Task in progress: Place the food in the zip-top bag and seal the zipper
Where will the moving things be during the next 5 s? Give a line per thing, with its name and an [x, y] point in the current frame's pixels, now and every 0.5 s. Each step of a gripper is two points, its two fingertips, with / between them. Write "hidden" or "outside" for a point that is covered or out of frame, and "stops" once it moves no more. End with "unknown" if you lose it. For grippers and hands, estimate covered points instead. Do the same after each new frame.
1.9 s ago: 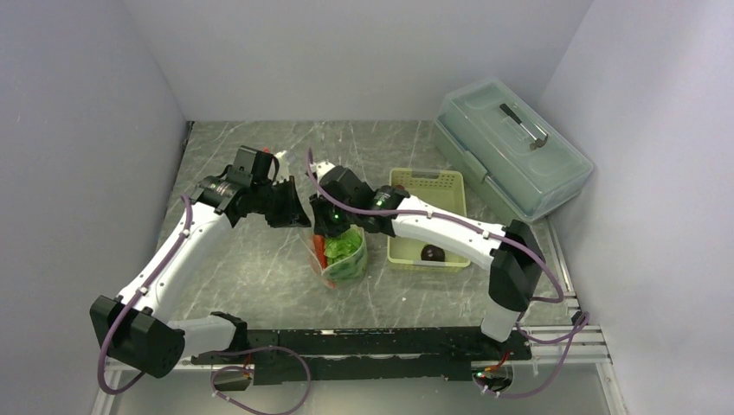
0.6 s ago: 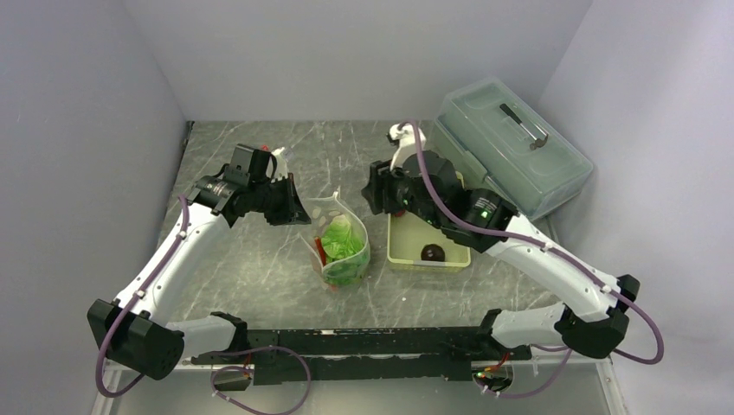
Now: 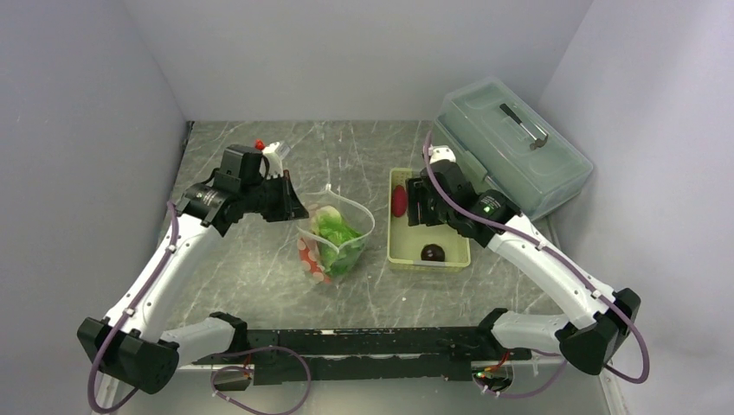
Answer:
dark purple round fruit: [432, 255] [432, 255] [432, 255] [432, 251] [427, 236] [404, 206] [359, 201] [335, 209] [325, 212] [321, 209] [318, 207]
robot's right gripper: [410, 212]/[434, 209] [419, 233]/[446, 233] [421, 247]/[453, 248] [424, 254]/[446, 254] [419, 229]/[442, 231] [397, 199]/[418, 199] [352, 199]/[372, 192] [326, 210]/[346, 202] [317, 212]/[337, 205] [311, 211]/[332, 205] [307, 211]/[336, 204]

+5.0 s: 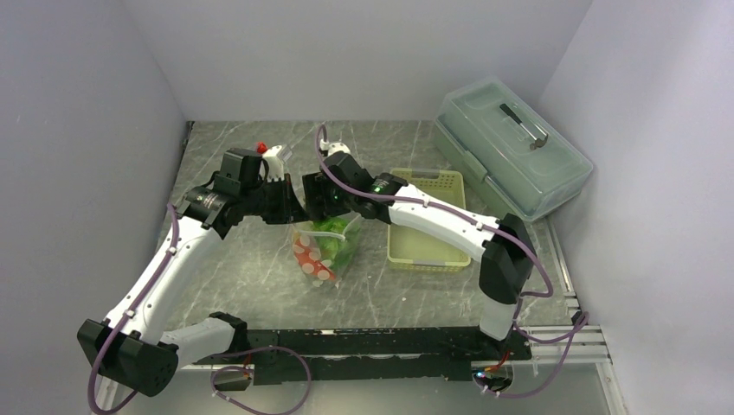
red sweet potato: hidden hidden hidden [399, 201] [399, 201] [399, 201] [399, 201] [400, 200] [402, 198] [406, 184] [385, 180]
robot's right gripper: [307, 211]/[336, 204] [311, 199]/[343, 190] [339, 191]/[372, 183] [389, 183]/[414, 182] [407, 193]/[426, 194] [403, 197]/[419, 201] [396, 200]/[414, 204] [395, 199]/[409, 203] [397, 198]/[410, 202] [403, 184]/[417, 187] [382, 184]/[397, 181]

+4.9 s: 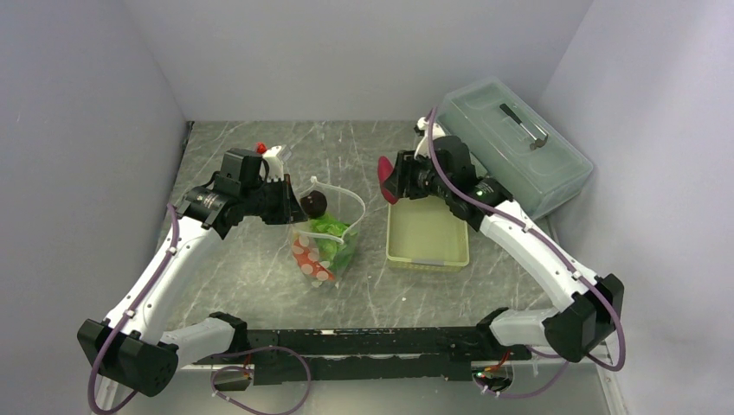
clear zip-top bag: [327, 232] [327, 232] [325, 233] [324, 235] [323, 236] [323, 236] [323, 235] [323, 237] [323, 240] [324, 245] [334, 264]
dark purple round fruit: [314, 204] [314, 204] [313, 205] [315, 209] [316, 209] [316, 207] [315, 205] [318, 207] [322, 212] [327, 218] [342, 240]
red sweet potato: [388, 180] [357, 183] [328, 201] [322, 223] [322, 228] [325, 224] [329, 219] [334, 224] [338, 232] [343, 243] [353, 271]
green lettuce: [330, 233] [330, 233] [329, 236] [329, 246] [329, 248] [328, 245] [328, 241] [326, 242] [324, 244] [322, 249] [329, 270]
orange-red carrot: [312, 260] [312, 260] [311, 261] [306, 262] [304, 263] [303, 263] [303, 263] [300, 261] [296, 258] [293, 257] [304, 271]
green round fruit: [337, 261] [337, 261] [337, 262] [335, 264] [334, 265] [334, 264] [333, 264] [330, 265] [326, 267] [322, 269] hidden
robot's left gripper: [307, 217]/[307, 217] [307, 218]/[307, 218] [307, 218]/[307, 218] [307, 219]/[307, 219] [306, 221]/[306, 221] [306, 221]/[306, 221] [306, 222]/[306, 222] [306, 222]/[306, 222] [307, 214]/[307, 214] [311, 218]/[311, 218] [324, 238]/[324, 238]
robot's right gripper: [385, 184]/[399, 182] [356, 190]/[370, 182] [331, 210]/[342, 198] [326, 236]/[335, 223] [325, 246]/[334, 232] [324, 238]/[340, 218] [330, 213]/[350, 193] [340, 198]/[361, 180] [345, 197]/[365, 176] [365, 229]/[375, 200] [377, 247]/[376, 216]

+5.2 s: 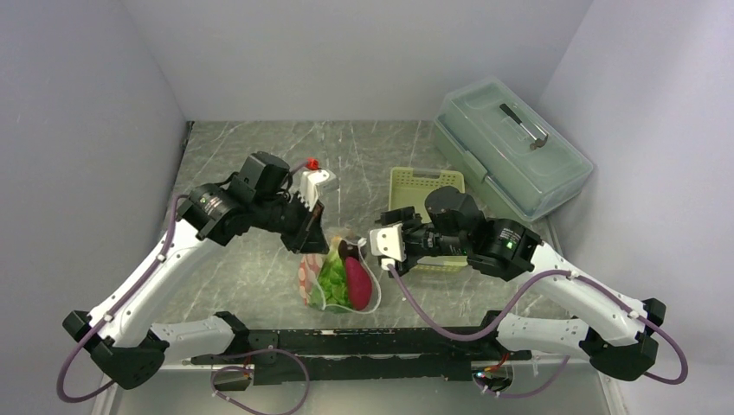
clear zip-top bag: [338, 272] [341, 290] [339, 292] [340, 294] [346, 300] [342, 296] [337, 293] [330, 292] stops
dark purple round fruit: [349, 250] [354, 270] [354, 271] [355, 271] [356, 275] [354, 273] [353, 275] [350, 277] [349, 276] [346, 272] [344, 270]
red sweet potato: [358, 283] [359, 303] [358, 305] [358, 306] [354, 305] [336, 299] [323, 295] [316, 296] [314, 298] stops
green lettuce: [333, 279] [334, 296] [333, 297] [334, 299] [340, 307] [336, 301] [336, 299] stops
orange-red carrot: [309, 277] [313, 288] [311, 290] [312, 291] [334, 284] [329, 274] [328, 272] hidden hidden hidden hidden
robot's left gripper: [329, 250]/[329, 250] [333, 265]/[333, 265] [333, 268]/[333, 268] [333, 269]/[333, 269] [329, 262]/[334, 269] [325, 248]/[332, 263] [327, 238]/[335, 261] [334, 237]/[340, 268] [339, 240]/[343, 270] stops
robot's right gripper: [379, 253]/[375, 223] [371, 269]/[363, 245] [365, 274]/[358, 257] [363, 266]/[362, 264] [362, 260]/[361, 258] [355, 260]/[355, 258] [344, 262]/[344, 260] [343, 265]/[343, 263] [341, 259]/[341, 257] [337, 254]/[337, 252] [335, 255]/[336, 253]

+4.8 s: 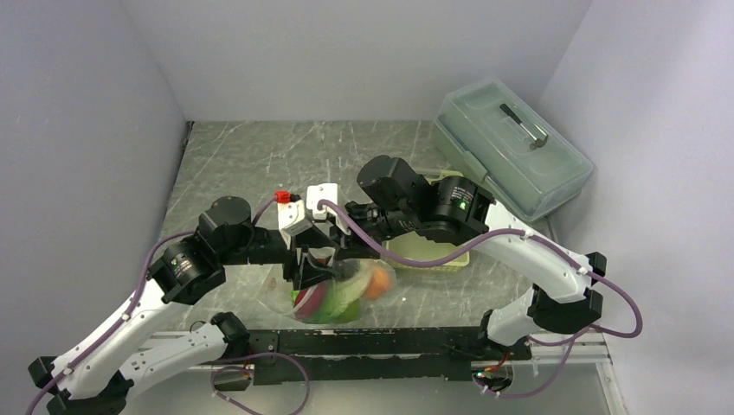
clear zip-top bag: [330, 288] [330, 290] [331, 292] [325, 294] [326, 299] [328, 303] [332, 300] [331, 298] [330, 288] [323, 288] [320, 287]
dark purple round fruit: [344, 269] [345, 271] [346, 274] [341, 282] [340, 288] [340, 292] [343, 288] [342, 285] [339, 273] stops
red sweet potato: [311, 297] [308, 297] [308, 300] [298, 301] [297, 301] [297, 303] [301, 303] [300, 304] [299, 301] [287, 287] [284, 285]
green lettuce: [336, 293] [336, 296] [338, 300] [331, 306] [330, 312] [329, 315] [334, 311] [335, 309] [334, 300] [321, 298] [319, 298]
orange round fruit: [375, 282] [377, 290] [380, 294] [369, 303] [370, 316] [369, 321] [376, 312] [376, 305] [375, 287] [366, 283] [364, 282]
green round fruit: [346, 310] [346, 313] [348, 317] [335, 320] [335, 325] [333, 330] [341, 327] [342, 325] [343, 315] [335, 313] [333, 312]
robot's left gripper: [336, 245]/[341, 273] [334, 240]/[340, 270] [340, 243]/[343, 273] [336, 245]/[339, 277] [333, 244]/[336, 278] [330, 243]/[333, 281] [337, 253]/[337, 282] [333, 256]/[333, 283] [325, 254]/[327, 282] [322, 262]/[322, 265] [322, 265]/[322, 265]
robot's right gripper: [336, 254]/[336, 252] [335, 256]/[335, 254] [336, 260]/[336, 258] [335, 268]/[335, 266] [334, 275]/[333, 273] [333, 279]/[332, 277] [336, 276]/[335, 273] [335, 271]/[335, 269] [330, 257]/[330, 255] [326, 249]/[326, 247] [327, 251]/[329, 244]

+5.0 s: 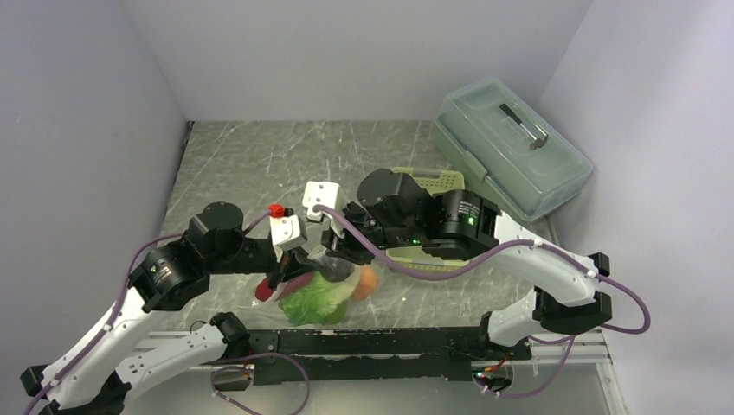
clear zip-top bag: [320, 287] [318, 287] [314, 289] [316, 289] [317, 289] [317, 289] [323, 294] [326, 301] stops
dark purple round fruit: [336, 268] [335, 269] [332, 272] [332, 272] [333, 272] [333, 272] [335, 275] [337, 282] stops
red sweet potato: [284, 285] [283, 285] [280, 289] [281, 289] [281, 289] [281, 289] [278, 297] stops
orange round fruit: [364, 282] [362, 283] [360, 287] [365, 287] [367, 287] [367, 287] [376, 285] [380, 290] stops
green round fruit: [333, 312] [330, 312] [329, 313] [333, 313] [335, 313] [335, 313] [347, 313] [353, 320] stops
robot's right gripper: [327, 252]/[329, 241] [338, 259]/[344, 232] [333, 271]/[337, 241] [323, 269]/[325, 245] [322, 266]/[323, 257] [321, 263]/[322, 263] [321, 268]/[321, 268] [324, 274]/[324, 273] stops

